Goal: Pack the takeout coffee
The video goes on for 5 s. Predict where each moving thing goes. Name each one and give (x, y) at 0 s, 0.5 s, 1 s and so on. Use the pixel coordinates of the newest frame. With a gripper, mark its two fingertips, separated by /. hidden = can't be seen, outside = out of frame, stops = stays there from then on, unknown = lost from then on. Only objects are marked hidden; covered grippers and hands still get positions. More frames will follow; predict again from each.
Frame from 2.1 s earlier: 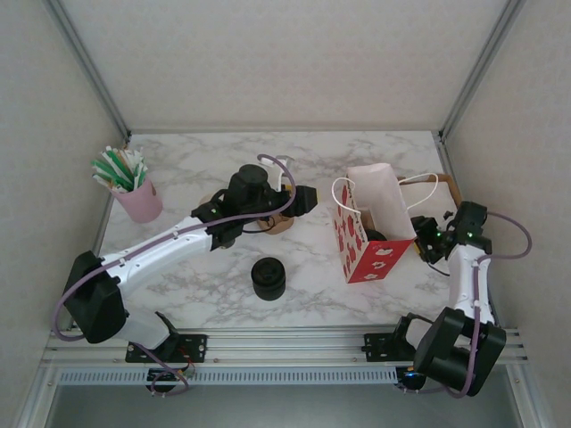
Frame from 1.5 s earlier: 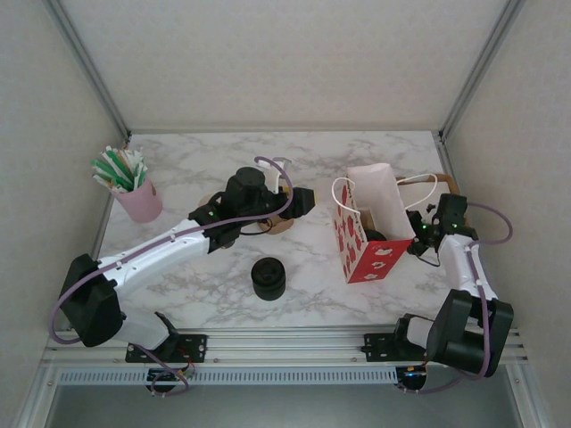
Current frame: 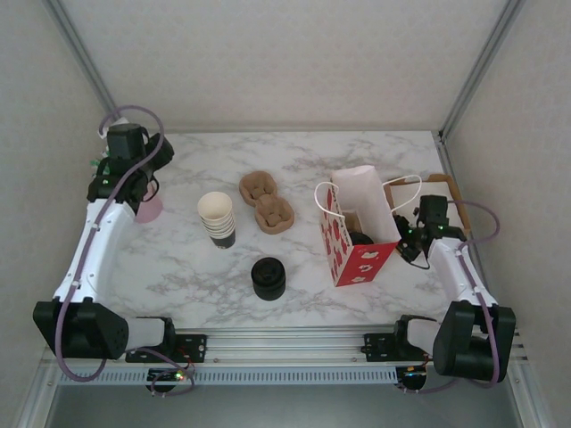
robot's left gripper: (138, 157)/(159, 143) (141, 165)/(157, 159) (141, 163)/(151, 160) (140, 163)/(148, 161) (137, 162)/(146, 159) (137, 163)/(146, 160) (141, 163)/(142, 163) (133, 151)/(133, 151) (112, 126)/(112, 126) (119, 81)/(119, 81) (230, 86)/(230, 86)
robot's right gripper: (380, 230)/(395, 247) (387, 224)/(405, 240) (387, 224)/(406, 240) (387, 224)/(406, 240) (387, 224)/(405, 240) (387, 224)/(405, 240) (387, 224)/(405, 240) (387, 224)/(406, 240) (388, 220)/(407, 236) (392, 214)/(411, 230) (404, 202)/(425, 219)

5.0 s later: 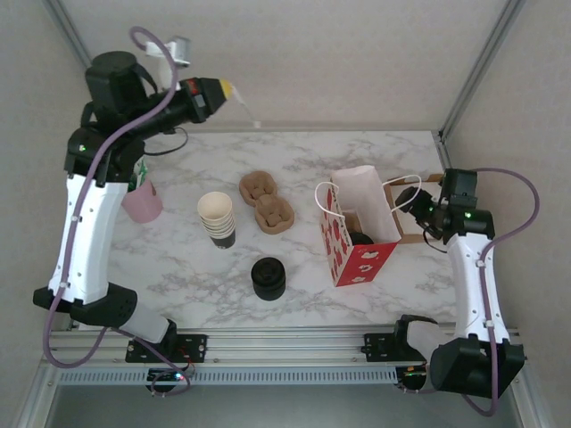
white wrapped straw: (244, 105) (314, 141) (363, 186) (361, 201) (362, 222) (362, 231) stops
white paper napkin: (426, 210) (426, 210) (426, 210) (426, 210) (426, 210) (426, 210) (426, 210) (426, 210) (426, 209) (428, 204) (437, 180)
robot's left gripper: (229, 86)/(229, 86) (302, 121)/(302, 121) (356, 160)/(356, 160) (362, 177)/(362, 177) (350, 173)/(371, 179) (309, 147)/(337, 150) (286, 153)/(313, 150) (284, 154)/(310, 150) (281, 158)/(306, 154) (264, 152)/(290, 148) (218, 156)/(248, 148)
robot's right gripper: (404, 202)/(425, 220) (418, 197)/(439, 216) (422, 190)/(441, 210) (420, 191)/(434, 204) (418, 197)/(433, 208) (408, 204)/(425, 214) (410, 206)/(423, 213) (412, 205)/(422, 210) (417, 202)/(423, 205) (427, 192)/(428, 193) (443, 170)/(444, 170)

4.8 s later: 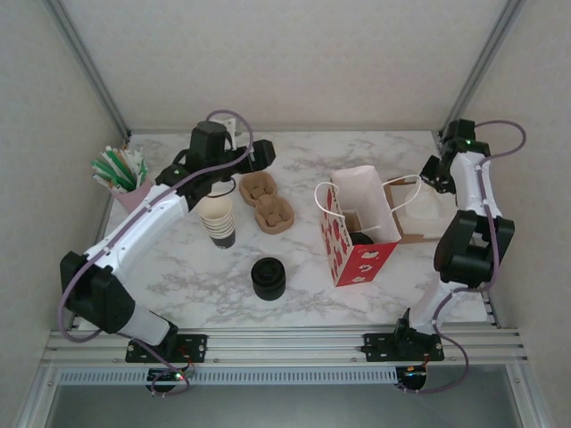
white paper napkin: (430, 198) (448, 152) (428, 128) (401, 155) (375, 182) (358, 202) (356, 209) stops
robot's left gripper: (241, 154)/(269, 148) (187, 164)/(217, 152) (179, 167)/(209, 154) (179, 169)/(208, 156) (142, 184)/(172, 165) (132, 213)/(156, 189) (135, 225)/(158, 202) (131, 226)/(155, 203) (129, 227)/(153, 204) (128, 227)/(153, 205) (123, 228)/(151, 208)
robot's right gripper: (433, 184)/(433, 185) (456, 146)/(456, 146) (427, 129)/(428, 130) (382, 158)/(382, 158) (368, 183)/(368, 184) (359, 204)/(359, 204) (357, 214)/(362, 214) (356, 199)/(371, 199) (359, 188)/(370, 188) (349, 193)/(362, 193) (408, 158)/(450, 169)

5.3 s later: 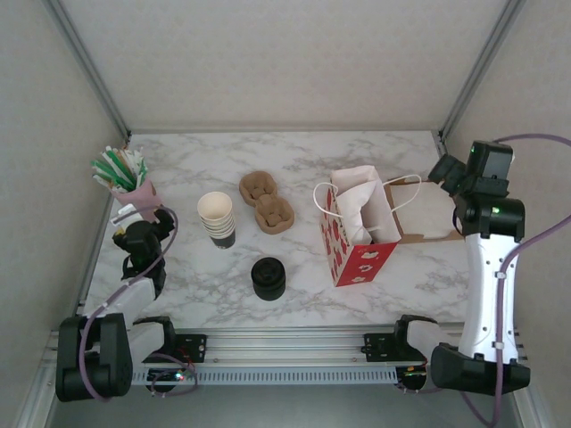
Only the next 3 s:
robot's left gripper: (125, 226)/(154, 209) (132, 218)/(161, 203) (146, 208)/(175, 198) (145, 208)/(174, 198) (150, 208)/(180, 200) stops
robot's right gripper: (447, 168)/(483, 190) (423, 203)/(451, 222) (399, 207)/(426, 220) (380, 204)/(409, 209) (373, 206)/(402, 208) stops

